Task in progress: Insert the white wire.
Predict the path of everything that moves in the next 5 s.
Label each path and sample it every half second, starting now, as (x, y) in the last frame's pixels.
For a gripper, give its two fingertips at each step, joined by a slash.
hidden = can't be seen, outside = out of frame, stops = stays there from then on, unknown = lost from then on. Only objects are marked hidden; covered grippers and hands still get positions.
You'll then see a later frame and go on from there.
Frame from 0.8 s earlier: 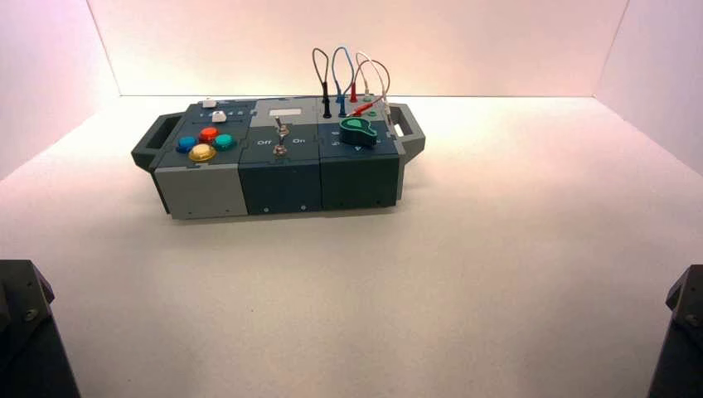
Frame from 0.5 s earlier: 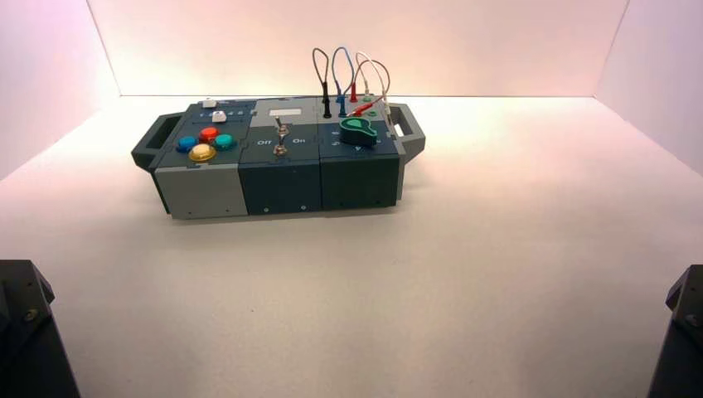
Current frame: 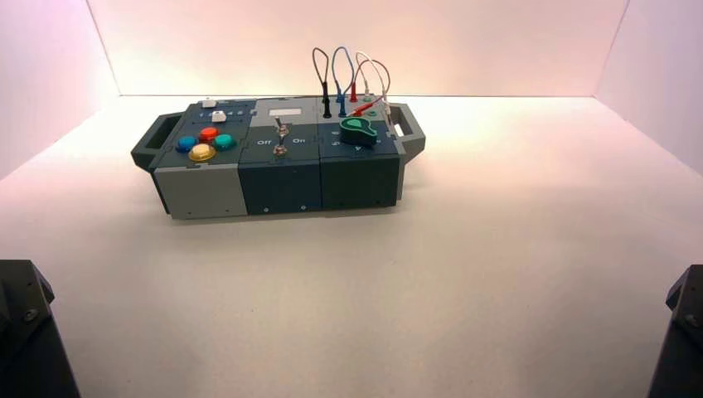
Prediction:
white wire: (376, 88) (376, 88) (376, 88) (376, 88) (376, 88) (376, 88) (375, 88) (375, 86) (374, 85) (371, 82) (368, 75)
robot's left gripper: outside outside outside outside/(211, 3) (201, 16)/(216, 22) stops
robot's right gripper: outside (471, 11)/(540, 16) (417, 31)/(479, 28) (394, 64)/(449, 52) (379, 82)/(431, 68) (373, 98)/(420, 85) (369, 98)/(407, 87) (387, 100)/(391, 98) (386, 87)/(386, 87) (382, 88)/(382, 88) (377, 82)/(377, 82)

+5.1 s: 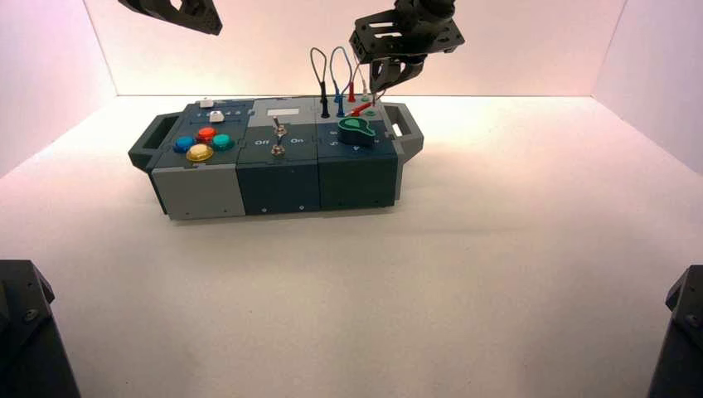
robot's left gripper: (199, 16)/(215, 22) (199, 16)/(214, 22) (199, 16)/(214, 22) (199, 16)/(214, 21) (199, 16)/(214, 21) (199, 16)/(214, 22) (199, 16)/(215, 21) (198, 17)/(214, 23) (195, 13)/(211, 19) (182, 4)/(198, 9) (188, 28)/(203, 33)
robot's right gripper: (377, 81)/(377, 81) (375, 85)/(375, 85) (374, 85)/(374, 85) (373, 91)/(374, 91) (373, 94)/(373, 94) (373, 97)/(373, 97) (372, 106)/(372, 106) (373, 107)/(373, 107) (369, 116)/(393, 111) (384, 71)/(414, 67) (404, 55)/(431, 48)

